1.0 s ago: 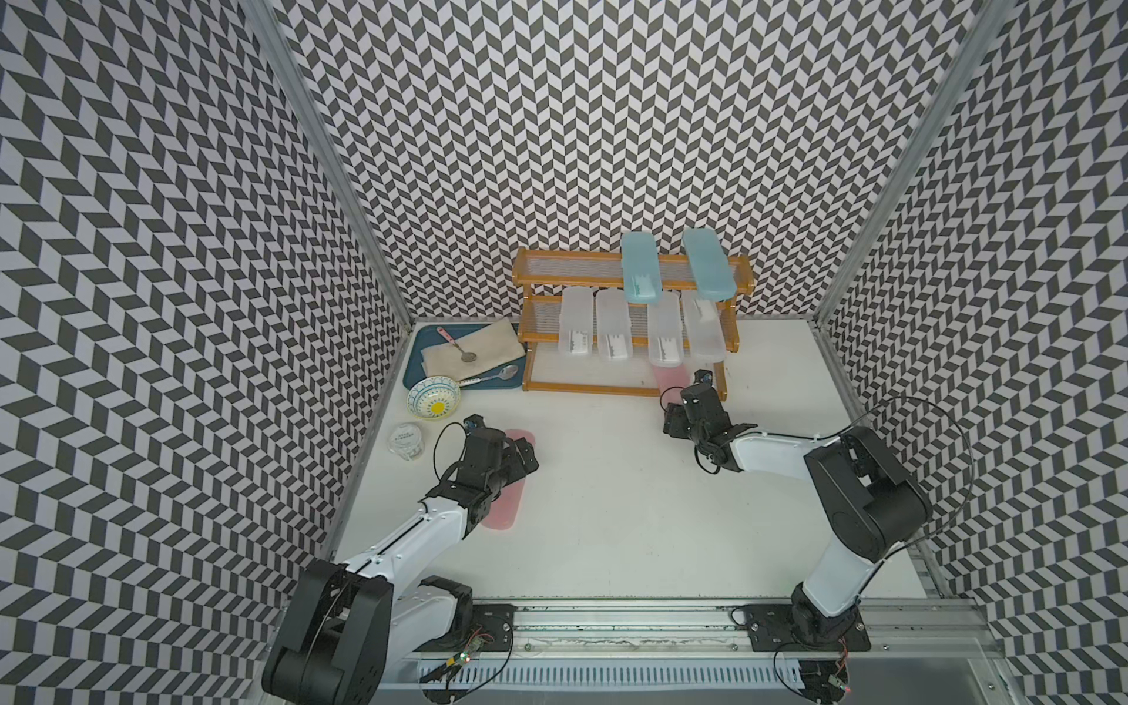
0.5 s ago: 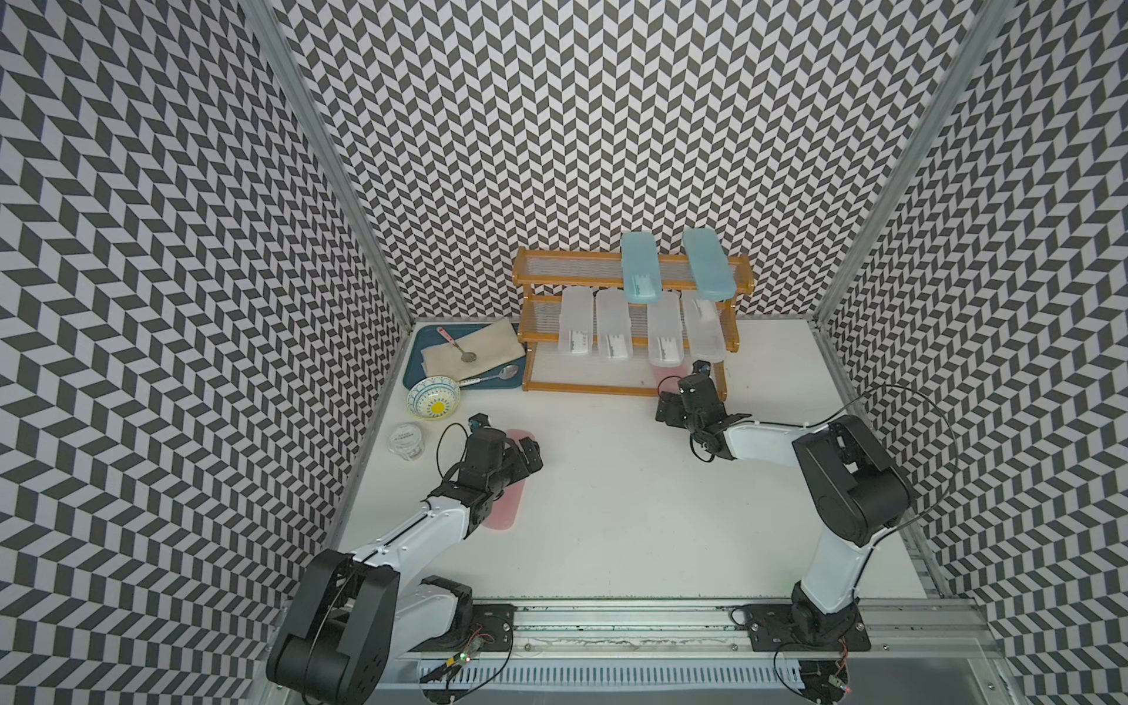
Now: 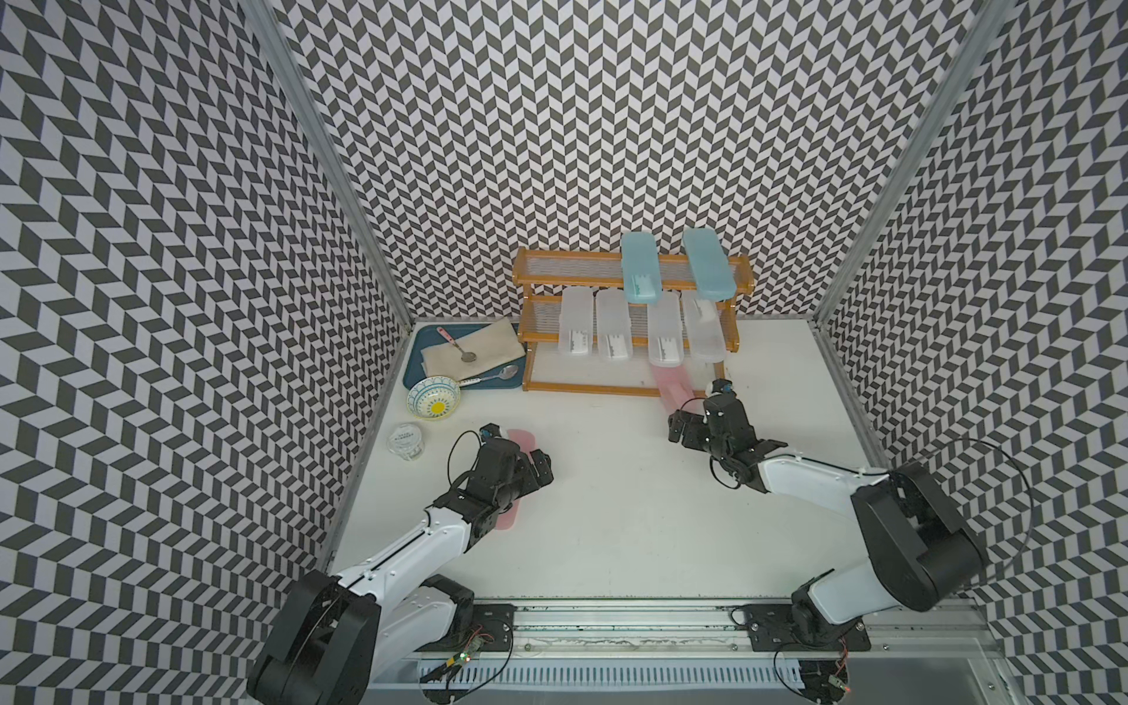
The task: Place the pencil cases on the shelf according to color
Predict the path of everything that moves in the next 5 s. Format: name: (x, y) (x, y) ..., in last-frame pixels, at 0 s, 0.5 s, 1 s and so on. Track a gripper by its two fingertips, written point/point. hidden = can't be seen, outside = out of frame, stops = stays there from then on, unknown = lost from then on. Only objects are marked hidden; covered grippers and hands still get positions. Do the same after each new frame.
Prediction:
pink pencil case: (509, 479) (517, 479) (532, 476) (555, 469) (557, 469) (553, 469) (571, 461) (596, 451) (594, 407) (583, 381) (579, 376)
robot's left gripper: (510, 476)/(547, 459) (483, 480)/(520, 456) (537, 499)/(574, 483) (535, 482)/(575, 466) (484, 461)/(522, 437) (472, 463)/(508, 437) (472, 460)/(507, 436) (482, 457)/(517, 434) (494, 431)/(528, 411) stops
robot's right gripper: (670, 418)/(709, 426) (662, 453)/(699, 457) (658, 466)/(697, 468) (629, 478)/(664, 464) (573, 511)/(607, 483) (561, 514)/(594, 485) (574, 507)/(601, 489) (601, 493)/(633, 482) (589, 439)/(620, 436) (576, 416)/(605, 418) (568, 397)/(596, 402)

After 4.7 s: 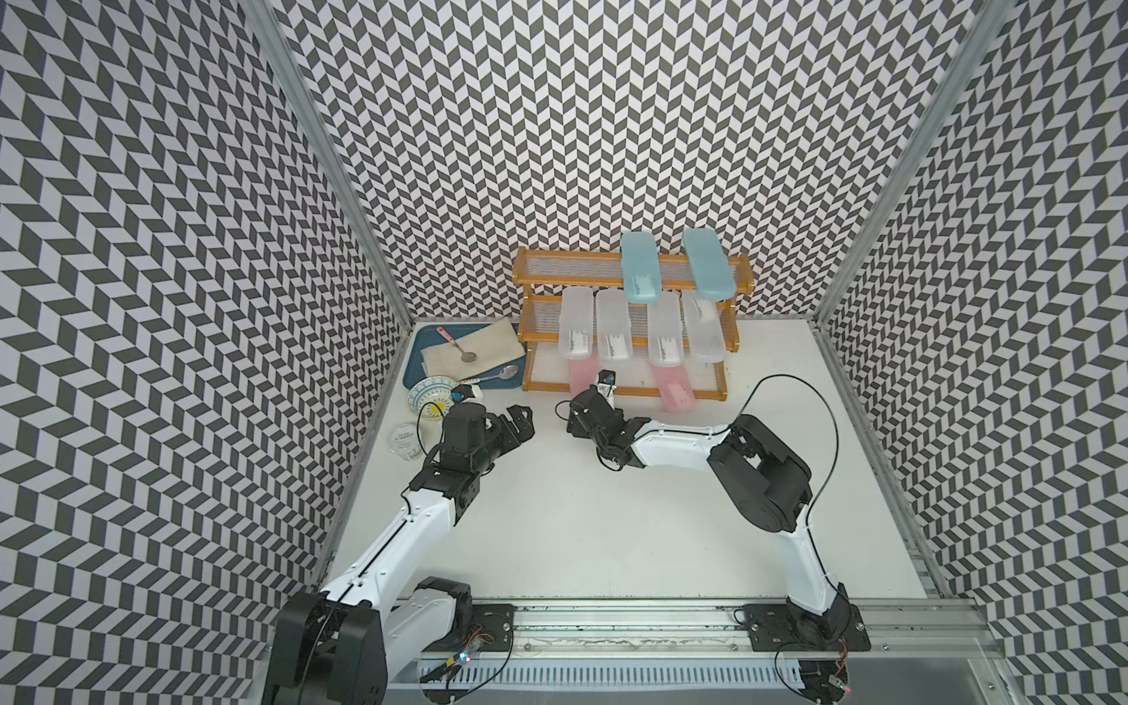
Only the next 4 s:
robot's left gripper: (494, 430)/(529, 410) (495, 431)/(530, 412) (493, 431)/(528, 412) (483, 405)/(524, 393) (458, 394)/(503, 385) (439, 413)/(483, 404) (455, 404)/(499, 403) stops
robot's right gripper: (573, 409)/(601, 412) (564, 393)/(596, 399) (571, 410)/(608, 418) (629, 414)/(672, 419) (729, 390)/(778, 401) (765, 402)/(813, 416) (757, 397)/(803, 406) stops

